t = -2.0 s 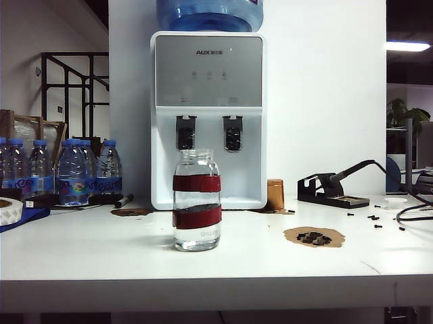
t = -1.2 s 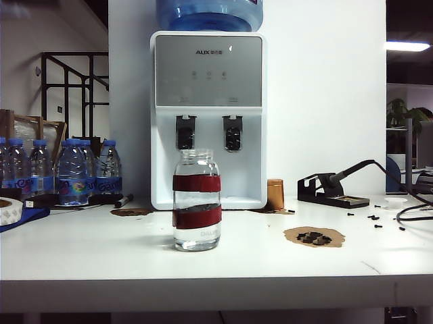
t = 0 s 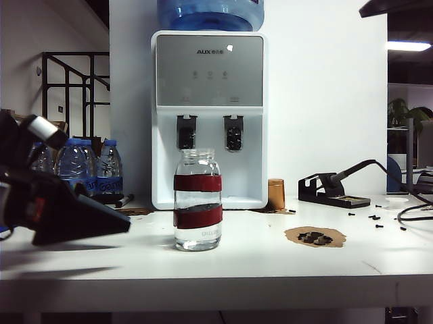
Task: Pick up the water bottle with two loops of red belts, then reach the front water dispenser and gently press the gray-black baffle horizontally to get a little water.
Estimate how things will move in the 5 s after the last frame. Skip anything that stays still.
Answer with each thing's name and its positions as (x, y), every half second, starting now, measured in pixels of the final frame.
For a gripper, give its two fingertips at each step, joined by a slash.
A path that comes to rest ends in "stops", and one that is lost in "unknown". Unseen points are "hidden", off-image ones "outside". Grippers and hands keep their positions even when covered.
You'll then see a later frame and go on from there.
clear bottle with two red bands: (197, 200) (197, 200) (201, 199) (204, 200) (211, 197) (192, 186) (191, 154) (187, 154) (182, 156) stops
robot's left gripper: (128, 225)/(130, 232) (151, 230)/(165, 251) (177, 207)/(199, 217) (194, 207)/(217, 218) (204, 206)/(225, 216) (184, 197)/(209, 207) (178, 161)/(206, 166) (173, 161)/(201, 163) (167, 166)/(193, 167) stops
robot's right gripper: outside/(360, 15) (314, 21)/(344, 43) (303, 16)/(333, 39) (301, 13)/(330, 38) (300, 14)/(329, 40) (301, 22)/(330, 47) (300, 14)/(331, 41) (304, 20)/(338, 42) (308, 23)/(344, 42) stops

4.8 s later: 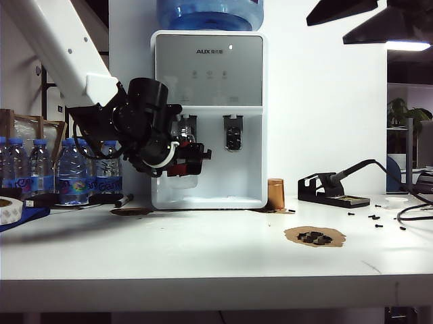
clear bottle with two red bands: (183, 157) (186, 157) (187, 148) (199, 140) (226, 174) (238, 192) (239, 193) (237, 193) (233, 193) stops
robot's left gripper: (169, 167)/(196, 167) (173, 168)/(199, 167) (176, 158)/(202, 158) (180, 151)/(209, 150) (225, 177)/(255, 176) (227, 202)/(256, 206) (229, 202)/(257, 207) (223, 210)/(263, 217) (209, 215)/(243, 220) (203, 231)/(233, 238) (81, 124)/(84, 124)
robot's right gripper: (308, 23)/(344, 42) (308, 23)/(344, 42) (306, 20)/(341, 42) (296, 1)/(324, 33) outside/(322, 30) (317, 11)/(346, 36) (336, 28)/(369, 45) (336, 28)/(371, 44) (334, 23)/(369, 41) stops

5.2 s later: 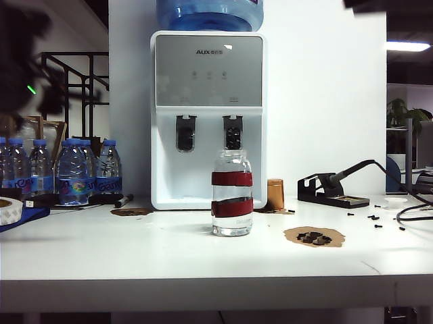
robot's left gripper: (50, 92)/(53, 92) (18, 69)/(22, 69) outside outside outside outside outside outside stops
robot's right gripper: (348, 1)/(355, 7) outside outside outside outside outside stops

